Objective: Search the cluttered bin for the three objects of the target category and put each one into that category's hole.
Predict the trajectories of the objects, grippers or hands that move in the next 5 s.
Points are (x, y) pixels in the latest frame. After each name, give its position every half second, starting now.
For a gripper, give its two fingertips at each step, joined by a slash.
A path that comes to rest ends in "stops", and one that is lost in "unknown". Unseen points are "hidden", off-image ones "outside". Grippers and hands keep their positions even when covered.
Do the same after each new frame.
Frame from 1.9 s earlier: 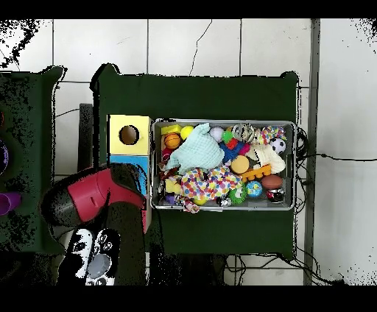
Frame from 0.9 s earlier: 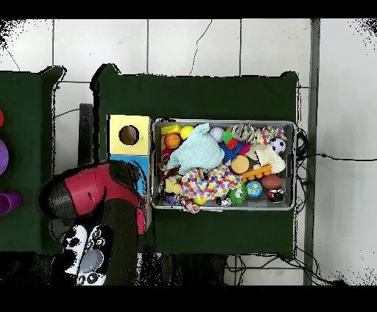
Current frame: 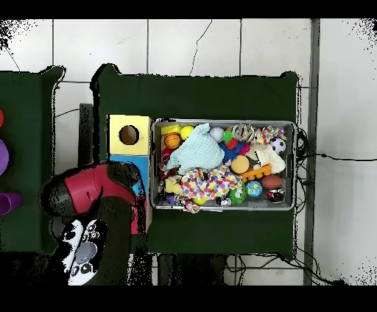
gripper: (120, 172)/(131, 173) (120, 165)/(132, 167) (140, 152)/(153, 155) (172, 148)/(185, 153) (198, 146)/(210, 151) (220, 148)/(233, 153) (240, 148)/(253, 151) (244, 151)/(256, 152) (240, 148)/(252, 148) (245, 143)/(257, 142) (256, 138)/(268, 136)

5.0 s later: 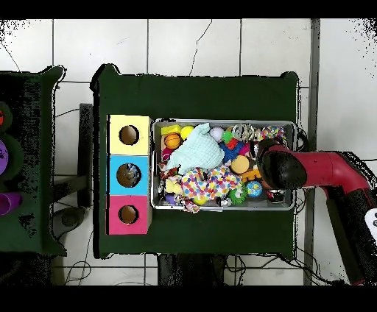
cream cloth: (267, 158) (267, 158) (267, 158) (266, 158) (266, 158) (266, 159) (257, 161) (237, 168) (222, 174) (236, 176) (264, 181)
polka dot cloth: (209, 183) (209, 183) (209, 183) (209, 183) (209, 183) (209, 183) (207, 183) (201, 184) (195, 185) (200, 186) (211, 186)
gripper: (256, 138)/(267, 136) (262, 140)/(273, 137) (259, 148)/(269, 143) (255, 153)/(262, 150) (266, 155)/(266, 155) (264, 156)/(264, 156) (248, 162)/(248, 162) (221, 170)/(221, 170) (208, 178)/(208, 178) (228, 180)/(228, 180) (277, 190)/(277, 190)

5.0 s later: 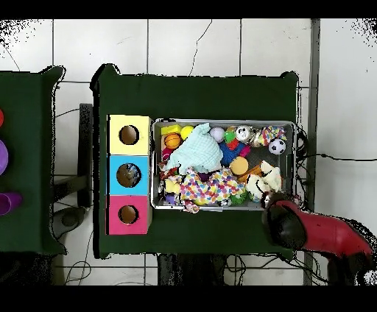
cream cloth: (264, 181) (273, 180) (272, 174) (270, 171) stops
gripper: (283, 191)/(283, 191) (289, 186)/(289, 186) (278, 176)/(287, 175) (274, 173)/(286, 171) (273, 167)/(286, 165) (263, 159)/(276, 157) (243, 153)/(256, 150) (226, 149)/(239, 145) (219, 146)/(232, 143) (211, 148)/(223, 145) (202, 151)/(213, 148)

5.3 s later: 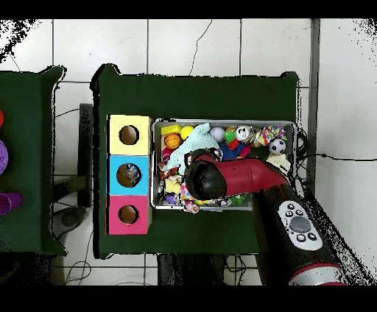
light blue cloth: (197, 151) (197, 151) (197, 149) (202, 145) (223, 142) (243, 144) (252, 150) (247, 153) (247, 155) (247, 156) (249, 157)
crushed silver can: (244, 134) (244, 134) (244, 134) (248, 133) (256, 131) (267, 129) (273, 128) (270, 130) stops
white baseball: (217, 134) (217, 134) (218, 134) (221, 134) hidden hidden (232, 135) stops
green and orange toy: (231, 139) (231, 139) (231, 139) (234, 140) hidden hidden hidden (259, 141) stops
gripper: (195, 150)/(206, 147) (192, 150)/(203, 147) (195, 143)/(205, 140) (212, 136)/(212, 136) (236, 130)/(236, 130) (263, 140)/(263, 140) (269, 151)/(269, 151) (248, 163)/(259, 160) (242, 167)/(253, 164) (245, 167)/(256, 164) (243, 170)/(256, 167)

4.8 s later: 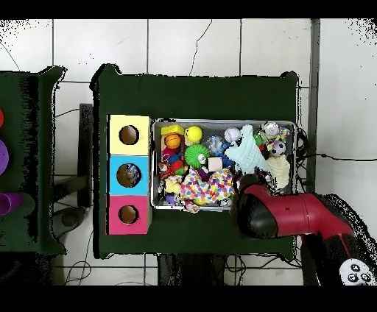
gripper: (246, 169)/(258, 166) (235, 168)/(247, 165) (206, 165)/(218, 160) (194, 154)/(205, 149) (197, 137)/(208, 133) (208, 125)/(219, 122) (215, 130)/(226, 126) (219, 138)/(230, 135) (222, 142)/(233, 139) (221, 144)/(231, 141) (218, 147)/(229, 145)

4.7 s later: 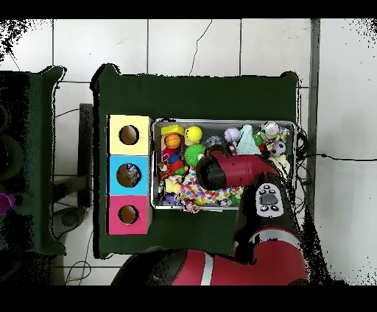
gripper: (220, 144)/(230, 142) (216, 150)/(226, 149) (209, 155)/(220, 154) (203, 155)/(214, 154) (206, 153)/(216, 151) (212, 153)/(222, 151) (214, 151)/(224, 149) (212, 147)/(221, 145) (214, 144)/(223, 142) (220, 145)/(230, 143) (227, 146)/(237, 144)

